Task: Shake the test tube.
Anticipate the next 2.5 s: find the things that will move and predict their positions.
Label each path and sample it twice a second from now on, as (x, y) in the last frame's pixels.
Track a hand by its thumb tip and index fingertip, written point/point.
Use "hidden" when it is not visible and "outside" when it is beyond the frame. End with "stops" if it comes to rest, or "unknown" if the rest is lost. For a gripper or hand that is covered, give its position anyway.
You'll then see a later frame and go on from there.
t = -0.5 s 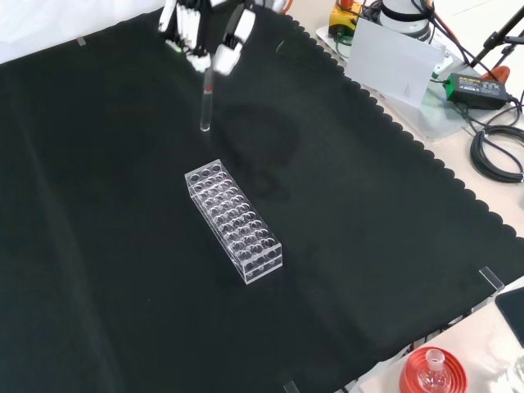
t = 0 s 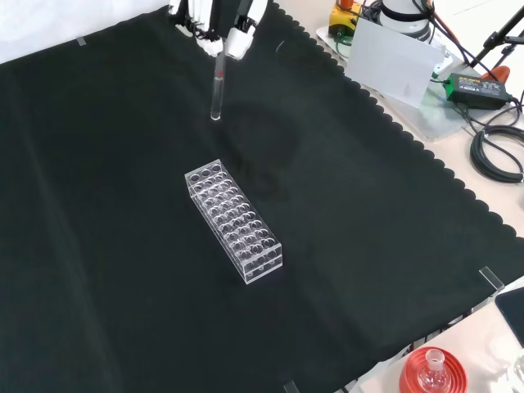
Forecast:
glass test tube: (219, 82) (243, 106) (222, 97) (214, 93) (225, 103) (233, 111)
white robot hand: (231, 52)/(215, 51) (255, 75)/(239, 76) (233, 71)/(217, 72) (224, 67)/(208, 66) (235, 76)/(219, 76) (244, 84)/(228, 84)

